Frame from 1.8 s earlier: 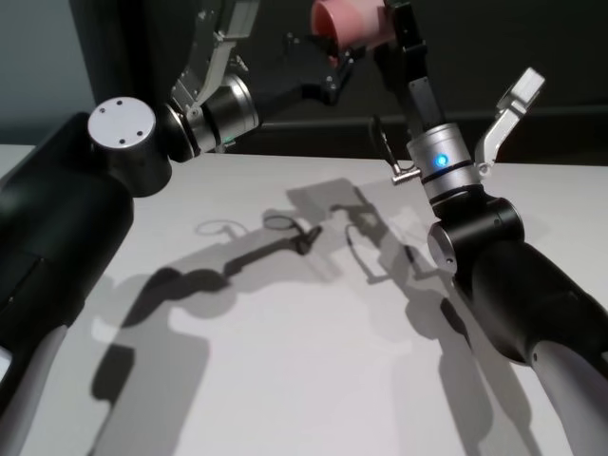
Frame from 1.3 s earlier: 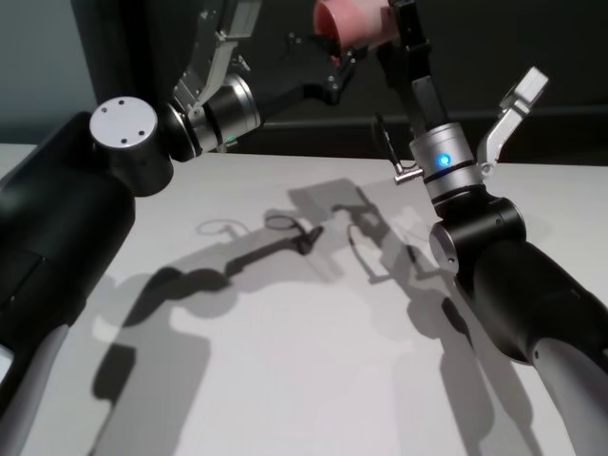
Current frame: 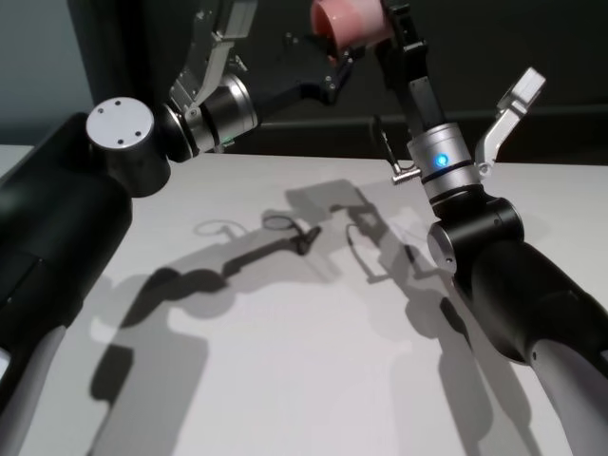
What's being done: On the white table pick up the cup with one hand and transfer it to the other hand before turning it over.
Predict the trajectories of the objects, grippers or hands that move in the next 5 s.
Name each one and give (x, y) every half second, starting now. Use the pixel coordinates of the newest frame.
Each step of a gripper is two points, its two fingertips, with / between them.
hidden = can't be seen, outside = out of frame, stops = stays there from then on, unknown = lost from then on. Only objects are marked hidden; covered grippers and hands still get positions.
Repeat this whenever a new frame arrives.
robot's left gripper: (362, 39)/(365, 42) (362, 39)/(365, 42) (361, 37)/(367, 43) (356, 33)/(371, 50) (327, 36)/(356, 67) (268, 45)/(312, 79) (197, 63)/(252, 88) (148, 87)/(208, 104) (138, 113)/(200, 124) (149, 140)/(209, 148) (150, 166)/(209, 174)

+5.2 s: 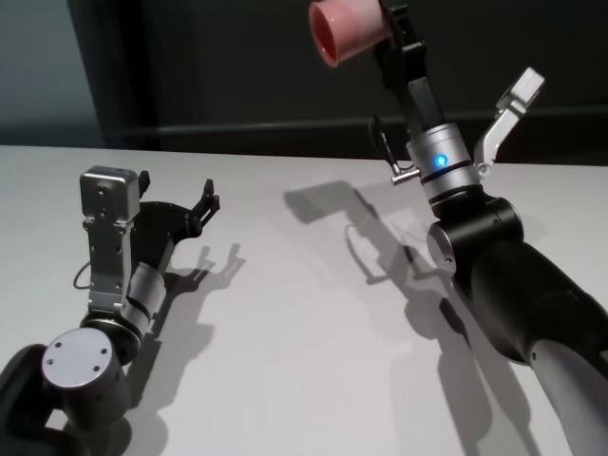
pink plastic cup: (351, 25) (355, 24) (359, 38) (357, 76) (329, 128) (315, 167) (314, 180) (314, 193) (313, 206) (312, 219) (313, 229)
robot's right gripper: outside/(376, 17) outside/(376, 17) (386, 2)/(383, 26) (363, 38)/(377, 52) (324, 93)/(350, 92) (300, 141)/(328, 126) (294, 163)/(322, 142) (294, 172)/(323, 150) (294, 186)/(323, 164) (292, 202)/(320, 181) (291, 213)/(320, 190)

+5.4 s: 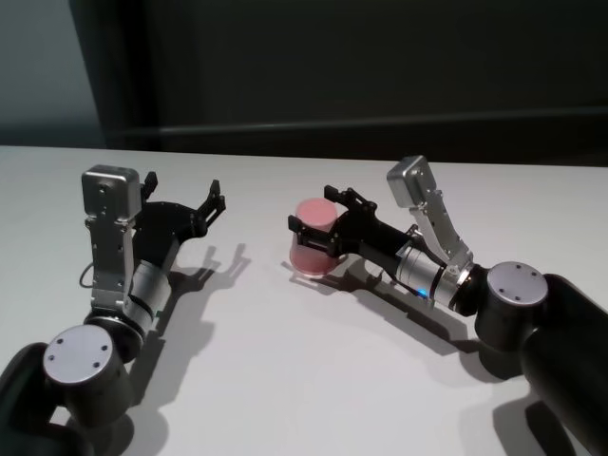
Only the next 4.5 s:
robot's right gripper: (289, 215)/(322, 189) (288, 193)/(326, 165) (312, 151)/(358, 126) (357, 136)/(410, 118) (388, 143)/(445, 129) (407, 153)/(466, 140) (420, 158)/(480, 147) (428, 161)/(488, 151) stops

